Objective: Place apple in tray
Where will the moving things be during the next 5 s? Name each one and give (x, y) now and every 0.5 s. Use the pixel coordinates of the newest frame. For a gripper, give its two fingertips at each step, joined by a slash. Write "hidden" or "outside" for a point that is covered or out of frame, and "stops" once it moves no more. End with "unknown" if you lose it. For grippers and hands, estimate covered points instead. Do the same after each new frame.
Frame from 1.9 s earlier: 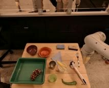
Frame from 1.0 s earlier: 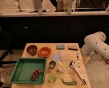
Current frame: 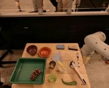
robot's right gripper: (84, 63)/(81, 50) (84, 63)/(81, 50) (84, 63)/(81, 50) (84, 63)/(81, 50) (78, 63)/(75, 51) (75, 63)/(71, 51) (72, 61)/(68, 50) (68, 61)/(65, 49) (64, 60)/(61, 49) (64, 60)/(61, 49) (62, 60)/(61, 49)

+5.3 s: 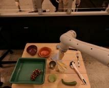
robot's right gripper: (60, 59)/(59, 48) (56, 58)/(57, 47) (54, 57)/(54, 47) (50, 56)/(50, 46) (48, 56)/(48, 46) (48, 56)/(48, 46) (47, 56)/(47, 47) (45, 56)/(46, 46) (43, 56)/(44, 47) (43, 55)/(44, 46) (44, 55)/(45, 47)

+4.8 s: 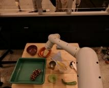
red apple: (44, 53) (44, 53) (44, 53) (44, 53) (43, 52) (41, 51) (40, 52) (39, 53) (38, 54) (38, 57) (36, 61)
robot's right gripper: (44, 55)/(45, 47) (44, 55)/(45, 48) (44, 53)/(45, 51) (44, 52)/(44, 51) (44, 51)/(44, 50) (42, 50)/(42, 49) (41, 50)/(41, 50) (40, 52)/(40, 51) (40, 53)/(39, 52) (39, 55)/(39, 54) (37, 59)/(37, 59)

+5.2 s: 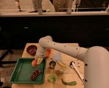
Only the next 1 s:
robot's right gripper: (36, 61)/(36, 60) (36, 64)/(35, 61) (38, 66)/(34, 58)

